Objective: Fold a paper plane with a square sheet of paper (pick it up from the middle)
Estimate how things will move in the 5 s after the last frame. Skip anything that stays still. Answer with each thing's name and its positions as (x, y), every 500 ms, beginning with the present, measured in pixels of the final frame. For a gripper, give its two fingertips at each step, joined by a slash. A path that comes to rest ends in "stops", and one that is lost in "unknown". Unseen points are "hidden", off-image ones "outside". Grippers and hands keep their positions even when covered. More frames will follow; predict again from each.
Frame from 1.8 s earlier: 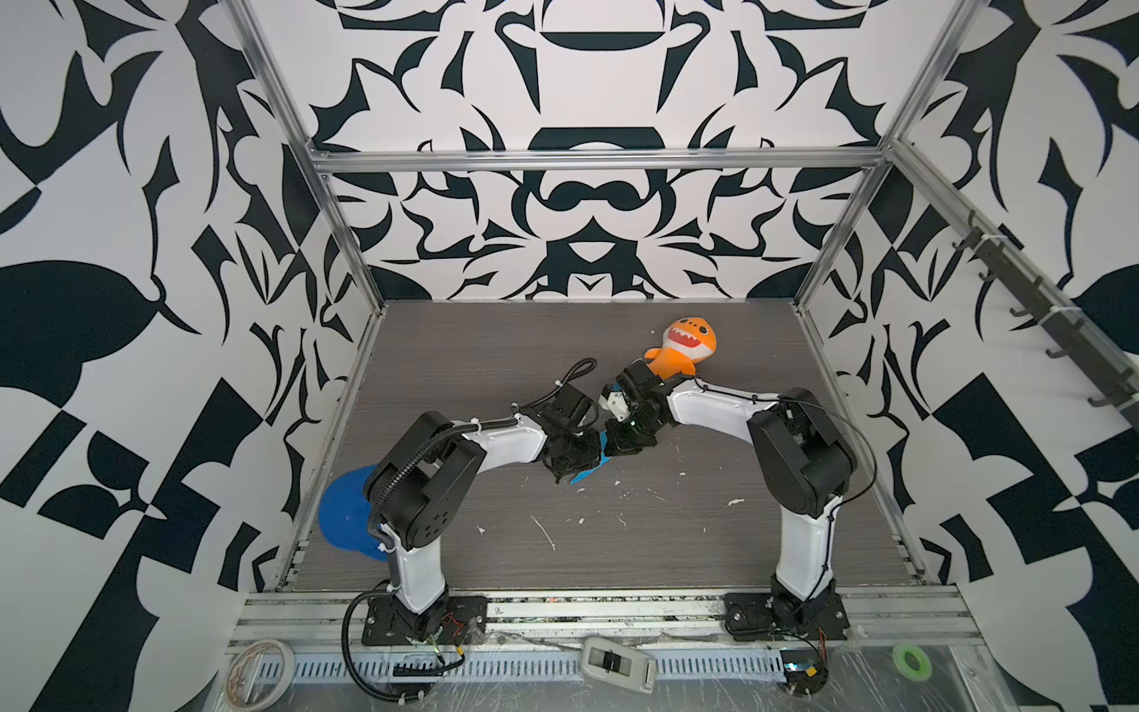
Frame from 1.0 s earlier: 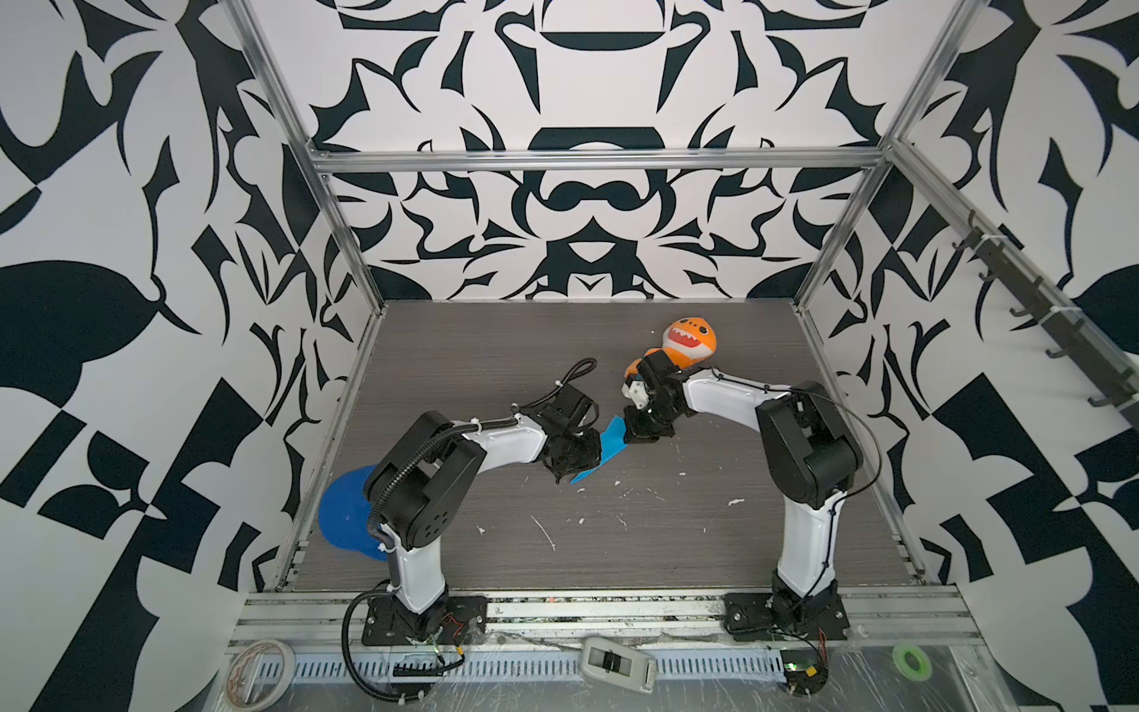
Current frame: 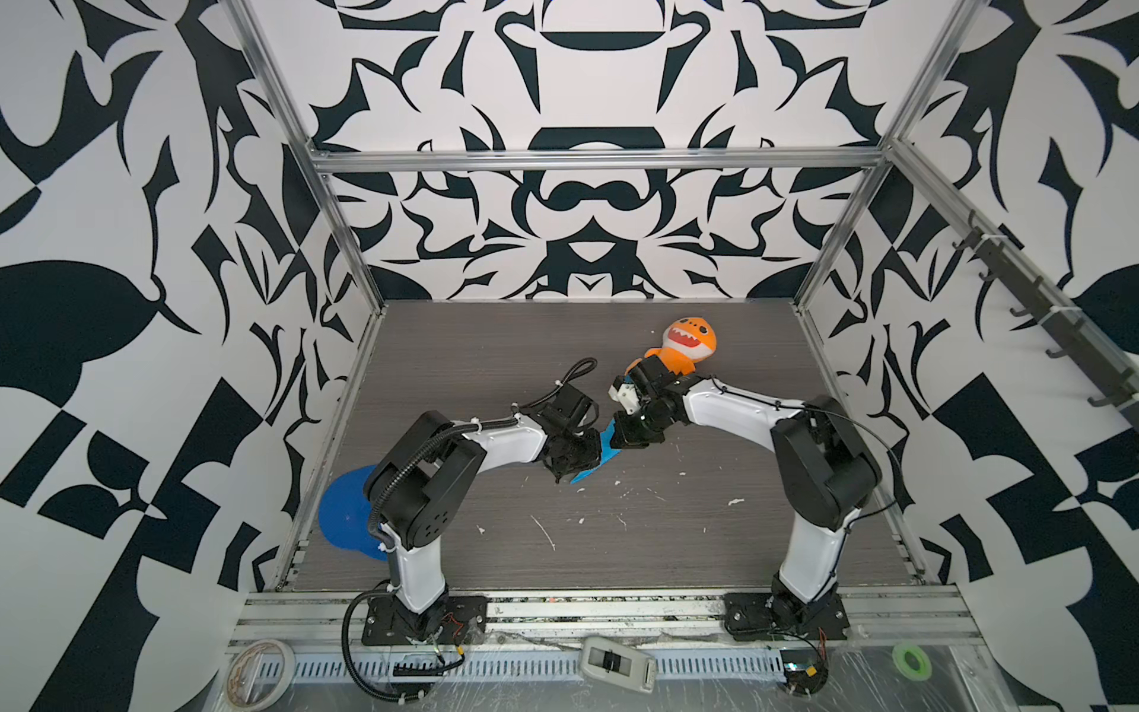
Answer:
robot's left gripper: (598, 464)/(598, 464) (598, 464)/(598, 464) (597, 463)/(603, 460) (589, 469)/(595, 467) (583, 473)/(588, 471) (577, 479)/(582, 477) (568, 489)/(573, 487) (592, 466)/(593, 466) (586, 477)/(586, 477) (567, 492)/(567, 492) (595, 460)/(595, 460)

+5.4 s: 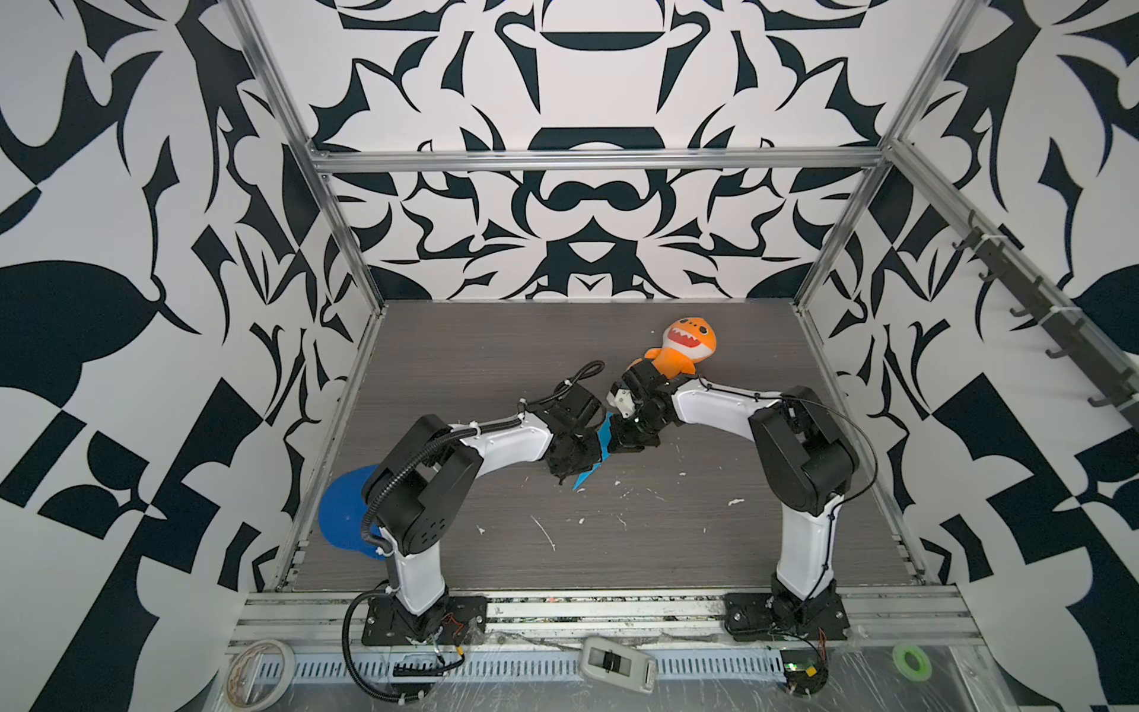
blue folded paper plane: (603, 441) (603, 441) (603, 441) (605, 441) (607, 440) (607, 440) (603, 439) (585, 438) (566, 436) (553, 450) (558, 442)
robot's left gripper: (591, 466)/(591, 466) (590, 468)/(590, 468) (589, 468)/(589, 468) (590, 467)/(592, 466) (530, 433)/(569, 419) (469, 451)/(507, 429) (466, 456)/(505, 436) (469, 457)/(507, 436) (467, 451)/(504, 428) (483, 450)/(513, 424) (519, 453)/(543, 432)
robot's right gripper: (609, 451)/(609, 451) (599, 451)/(599, 451) (615, 444)/(615, 444) (656, 416)/(656, 416) (627, 431)/(648, 430) (582, 440)/(605, 438) (600, 428)/(612, 429) (615, 439)/(618, 440) (578, 417)/(578, 417) (564, 439)/(564, 439) (567, 430)/(567, 430)

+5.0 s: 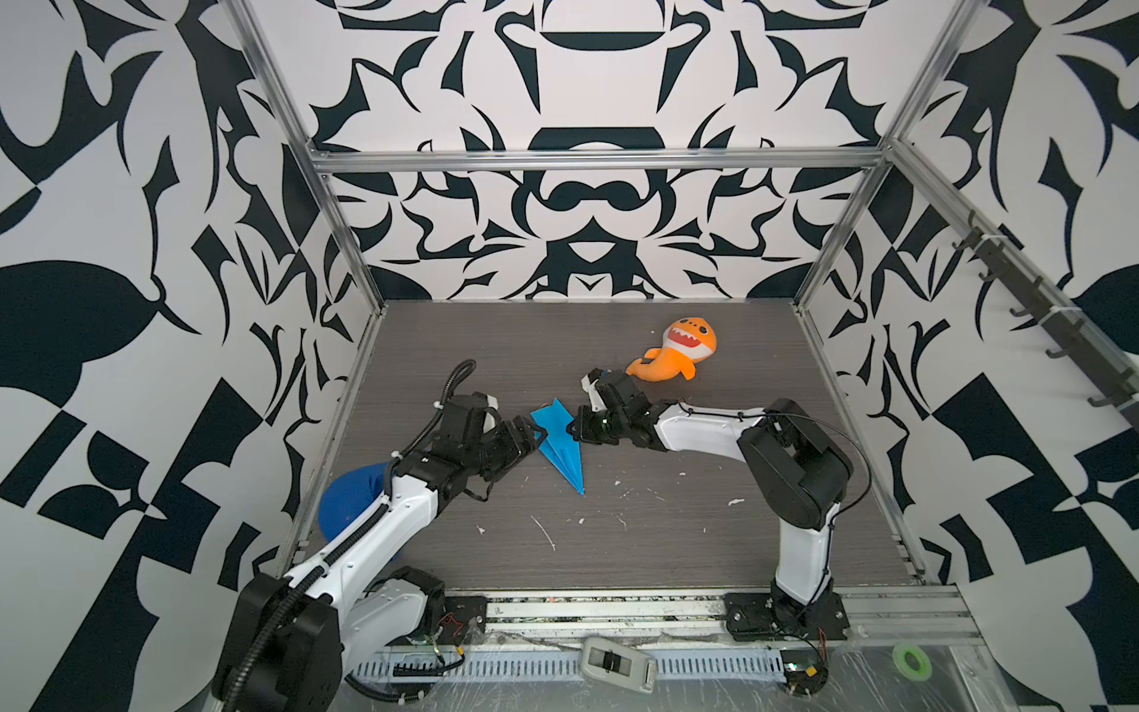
robot's left gripper: (522, 453)/(546, 433) (547, 455)/(563, 444) (554, 454)/(567, 444) (556, 457)/(568, 448) (557, 457)/(569, 448) (560, 455)/(574, 447) (560, 465)/(574, 456) (566, 473)/(580, 464) stops
robot's right gripper: (567, 430)/(567, 430) (569, 435)/(569, 435) (571, 437)/(571, 437) (576, 438)/(582, 439) stops

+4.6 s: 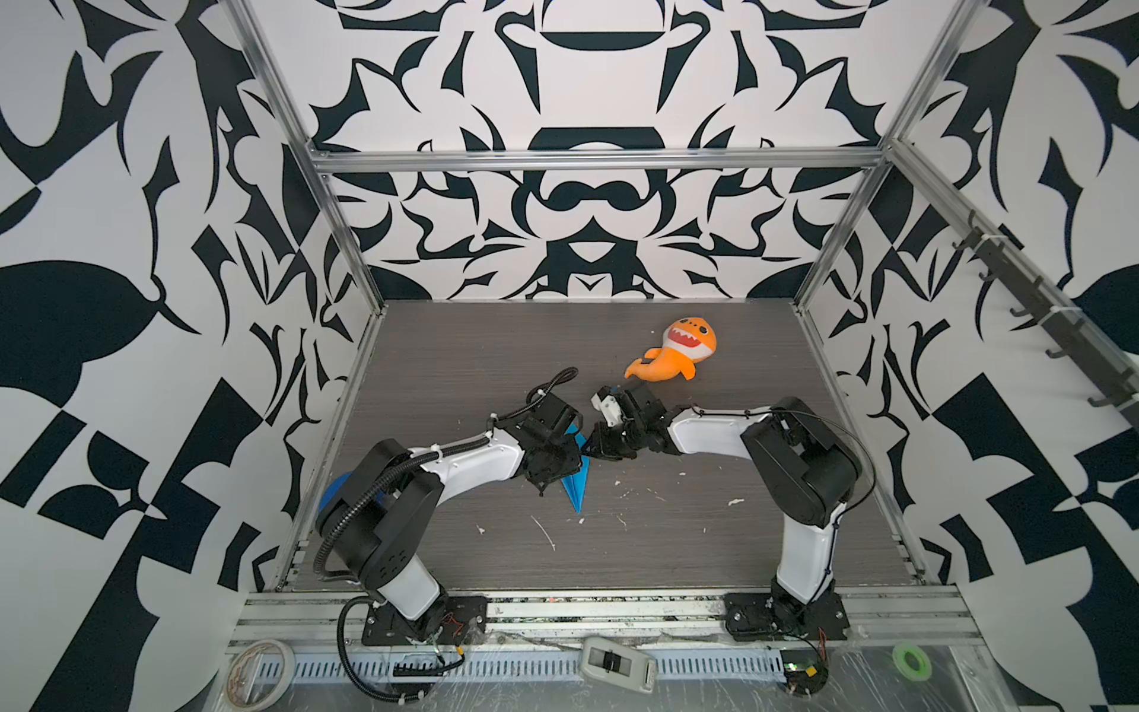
blue folded paper plane: (569, 457) (568, 462) (566, 466) (566, 466) (566, 466) (569, 463) (559, 464) (551, 467) (549, 468) (568, 442) (582, 427)
robot's left gripper: (567, 469)/(578, 465) (563, 473)/(573, 469) (561, 474)/(573, 470) (560, 473)/(571, 470) (558, 472)/(565, 470) (562, 473)/(569, 471) (557, 459)/(557, 459) (544, 470)/(549, 471) (546, 475)/(550, 474) (560, 452)/(561, 452) (580, 431)/(583, 431)
robot's right gripper: (581, 451)/(584, 452) (578, 445)/(583, 446) (579, 442)/(584, 442) (579, 442)/(584, 442) (580, 443)/(585, 444) (581, 444)/(586, 445) (603, 430)/(610, 431) (610, 429)/(617, 431) (611, 430)/(618, 432) (630, 424)/(638, 426) (655, 425)/(662, 427)

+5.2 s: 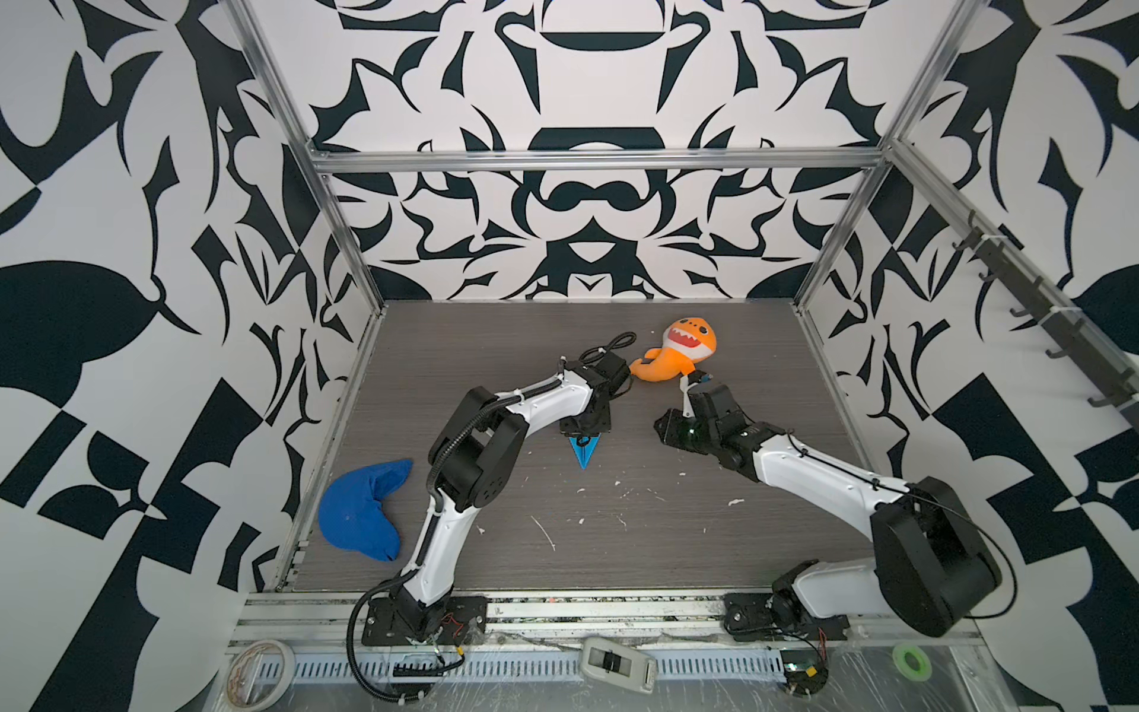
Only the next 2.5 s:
robot's left gripper: (581, 429)/(585, 429) (576, 426)/(591, 425) (504, 389)/(550, 380) (379, 441)/(423, 414) (395, 426)/(441, 412) (412, 410)/(454, 402)
robot's right gripper: (656, 424)/(664, 426) (658, 424)/(671, 428) (683, 384)/(728, 390) (746, 415)/(796, 423) (726, 415)/(772, 416) (714, 414)/(757, 413)

